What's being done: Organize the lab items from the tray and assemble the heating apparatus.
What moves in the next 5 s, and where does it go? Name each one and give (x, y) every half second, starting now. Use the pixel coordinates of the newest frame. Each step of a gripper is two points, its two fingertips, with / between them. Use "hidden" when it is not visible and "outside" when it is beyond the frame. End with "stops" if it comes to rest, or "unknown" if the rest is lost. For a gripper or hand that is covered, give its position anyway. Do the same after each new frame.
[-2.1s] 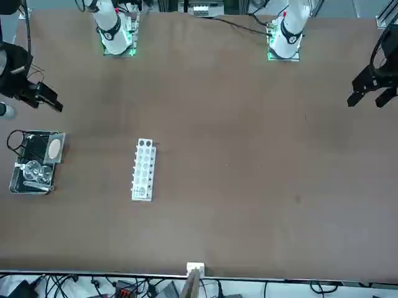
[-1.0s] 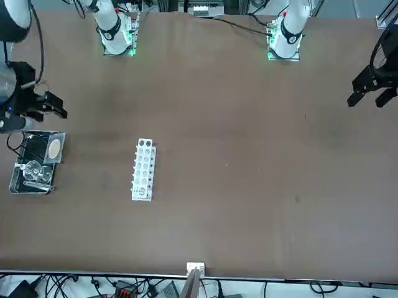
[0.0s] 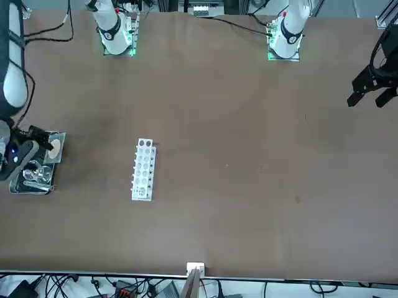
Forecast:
left gripper: (51, 148)/(31, 166) (51, 160)/(35, 181) (50, 165)/(38, 188) (51, 169)/(42, 191) (50, 171)/(44, 192) (49, 172)/(44, 192) (49, 172)/(44, 192) (48, 173)/(43, 192) (49, 174)/(43, 193) stops

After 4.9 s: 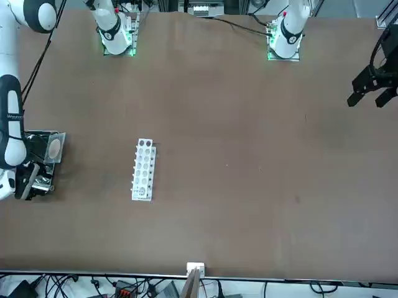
clear glass test tube: (39, 186) (39, 186) (39, 185) (39, 185) (39, 185) (40, 185) (40, 184) (39, 185) (37, 186) (33, 186) (29, 187)
left gripper: (50, 176)/(45, 193) (50, 179)/(44, 194) (50, 180)/(44, 194) (49, 181)/(44, 193) (49, 182)/(45, 193) (49, 182)/(45, 193) (50, 182)/(46, 192) (49, 183)/(46, 192) (48, 184)/(44, 193) (43, 184)/(40, 194) (39, 185)/(36, 194)

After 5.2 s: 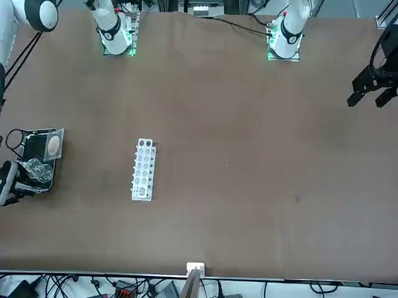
clear glass test tube: (27, 188) (49, 188) (72, 188) (95, 187) (120, 189) (132, 185) (135, 178) (136, 179) (136, 183) (134, 190) (134, 192)
left gripper: (37, 185)/(34, 194) (59, 184)/(57, 194) (82, 182)/(79, 194) (101, 181)/(100, 194) (123, 183)/(121, 196) (133, 178)/(132, 191) (137, 172)/(136, 184) (136, 172)/(135, 184) (137, 177)/(136, 189) (136, 184)/(134, 196) (136, 187)/(134, 199)

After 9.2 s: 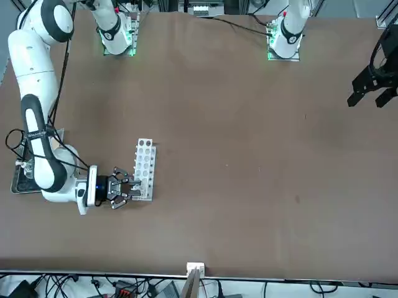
left gripper: (141, 183)/(141, 193) (139, 180)/(139, 197) (138, 178)/(137, 200) (134, 178)/(133, 204) (119, 181)/(118, 209) (93, 168)/(90, 196) (70, 153)/(64, 179) (58, 144)/(48, 168) (50, 144)/(35, 164) (40, 148)/(20, 166) (31, 152)/(8, 168)

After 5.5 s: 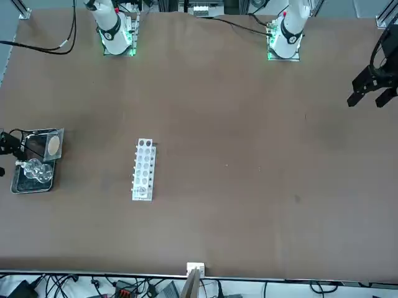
left gripper: (26, 158)/(3, 173) (27, 155)/(8, 169) (29, 155)/(10, 169) (30, 158)/(12, 173) (30, 161)/(14, 175) (31, 160)/(16, 173) (32, 160)/(18, 173) (32, 160)/(19, 172) (33, 160)/(21, 172) stops

